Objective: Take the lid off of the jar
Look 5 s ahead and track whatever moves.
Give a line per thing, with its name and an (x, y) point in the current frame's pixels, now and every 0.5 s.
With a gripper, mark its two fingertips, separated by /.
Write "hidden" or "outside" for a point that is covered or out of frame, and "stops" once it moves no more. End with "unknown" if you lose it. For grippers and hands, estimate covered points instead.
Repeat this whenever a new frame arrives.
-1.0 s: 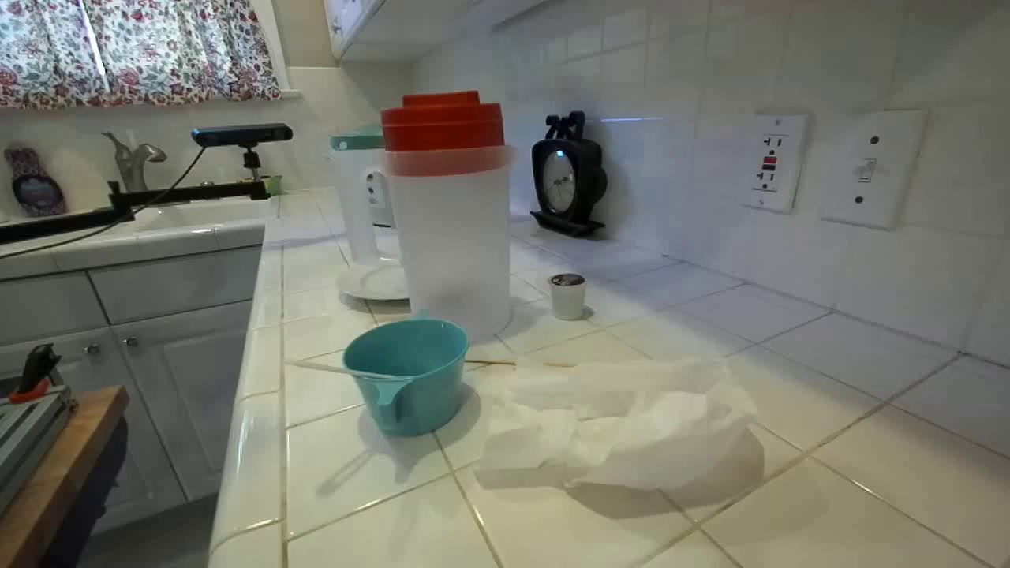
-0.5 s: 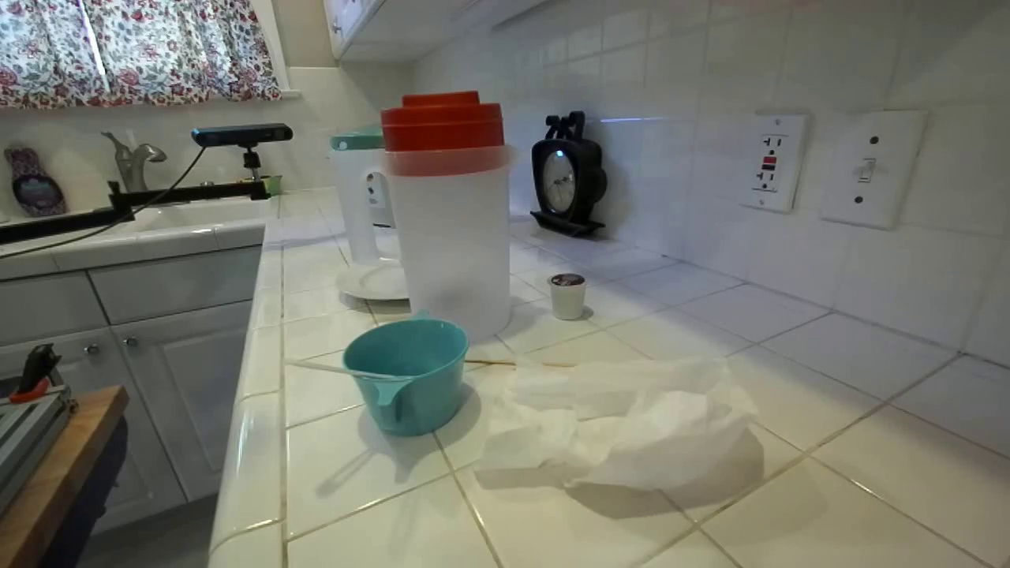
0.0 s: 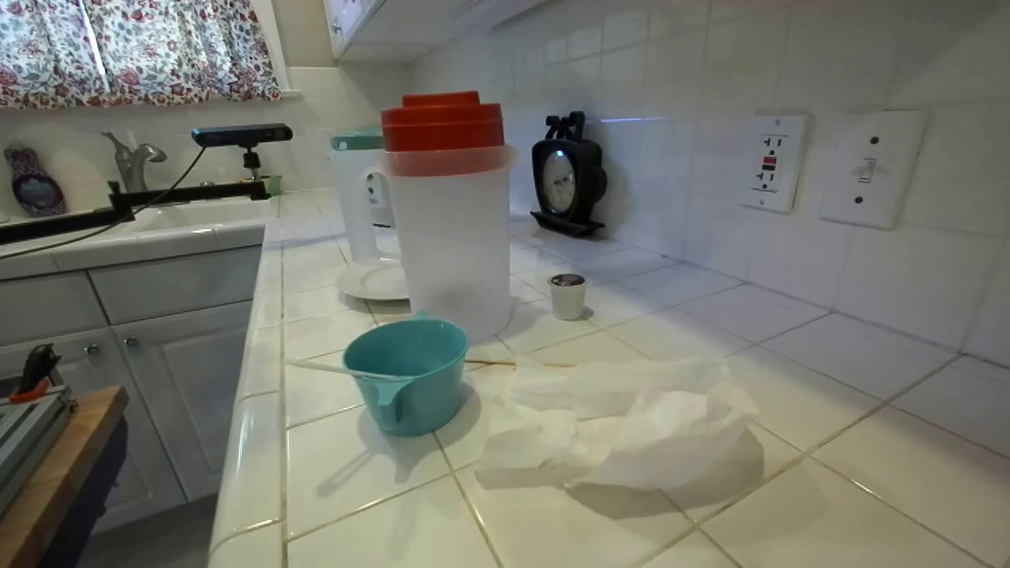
red pitcher lid: (442, 134) (442, 134) (442, 134) (442, 134) (442, 134) (442, 134) (442, 131) (442, 125) (442, 119) (427, 73) (401, 29)
gripper: outside outside outside/(343, 9) (371, 37)/(387, 44) (389, 66)/(406, 66) (406, 89)/(423, 85) (425, 106)/(434, 101) (427, 107)/(434, 103) (429, 105)/(434, 102) (415, 43)/(420, 43) outside

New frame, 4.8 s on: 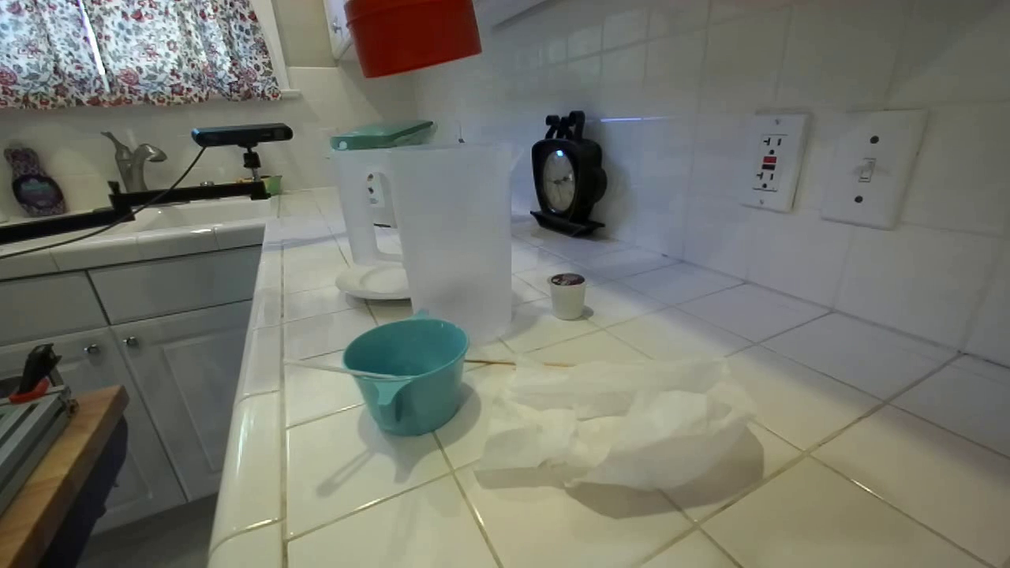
red pitcher lid: (412, 28) (386, 31) (372, 85) (365, 148) (367, 193) (386, 229) (395, 252) (400, 261) stops
gripper: outside outside (353, 63)/(352, 63) (354, 127)/(352, 124) (360, 172)/(357, 167) (379, 209)/(375, 203) (387, 231)/(383, 225) (393, 238)/(388, 233) (393, 239)/(384, 230) (392, 213)/(376, 201) (336, 117)/(329, 121)

